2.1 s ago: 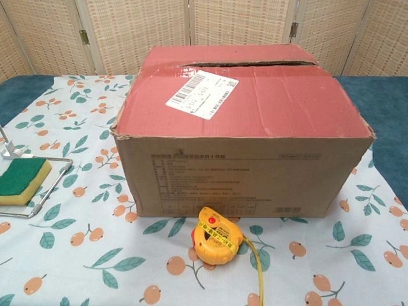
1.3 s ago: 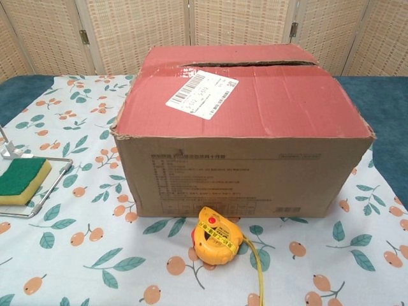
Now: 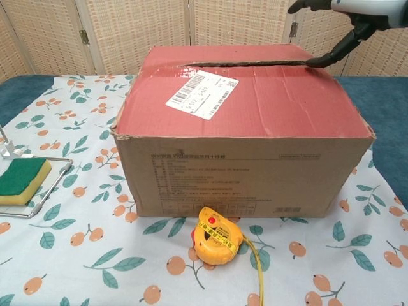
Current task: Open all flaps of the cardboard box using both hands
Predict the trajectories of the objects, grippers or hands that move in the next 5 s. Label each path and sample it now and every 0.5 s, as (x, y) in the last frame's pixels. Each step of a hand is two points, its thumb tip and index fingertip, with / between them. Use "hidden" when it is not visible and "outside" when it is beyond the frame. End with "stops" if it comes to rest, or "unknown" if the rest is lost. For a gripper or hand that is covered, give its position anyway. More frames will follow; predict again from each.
cardboard box with red flaps: (237, 131) (237, 131) (237, 125) (236, 119) (236, 122) (237, 128) (237, 128) (237, 128) (237, 128) (238, 120) (237, 109)
right robot hand: (307, 62)/(289, 11) (289, 69)/(273, 25) outside outside outside outside (335, 0)/(303, 3) (319, 0)/(289, 17) (311, 1)/(280, 26) (336, 2)/(303, 17) (370, 0)/(338, 0)

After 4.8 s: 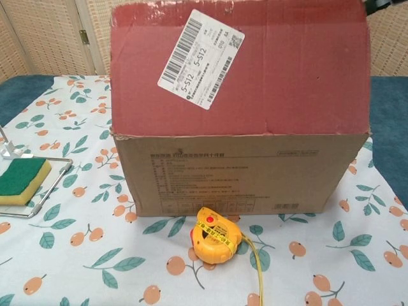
cardboard box with red flaps: (238, 110) (235, 107) (238, 161) (238, 161) (238, 161) (238, 161) (238, 161) (238, 161) (240, 158) (246, 151) (245, 155)
right robot hand: (370, 0)/(338, 0) outside (405, 28)/(383, 1) (307, 3)/(303, 0) (262, 48)/(271, 48) (226, 84)/(241, 82) (204, 91)/(226, 91) (210, 97)/(230, 93) (244, 55)/(265, 59) outside outside

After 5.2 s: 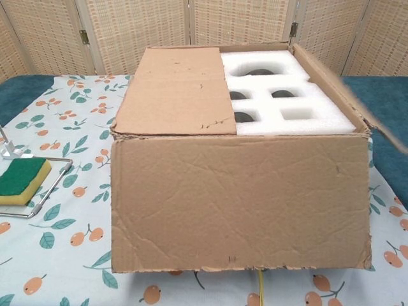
left robot hand: outside outside (62, 68)/(102, 28) (109, 59)/(141, 43) (172, 46)/(195, 63) (199, 47)/(215, 72) (215, 47)/(226, 73) (225, 57)/(232, 85) (224, 62)/(224, 89) (229, 49)/(224, 73) (214, 5)/(209, 31)

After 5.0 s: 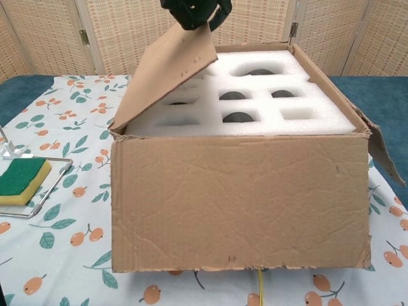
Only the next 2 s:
cardboard box with red flaps: (241, 157) (232, 155) (215, 150) (205, 149) (209, 155)
left robot hand: (214, 5)/(209, 31) (163, 0)/(160, 1) outside outside outside

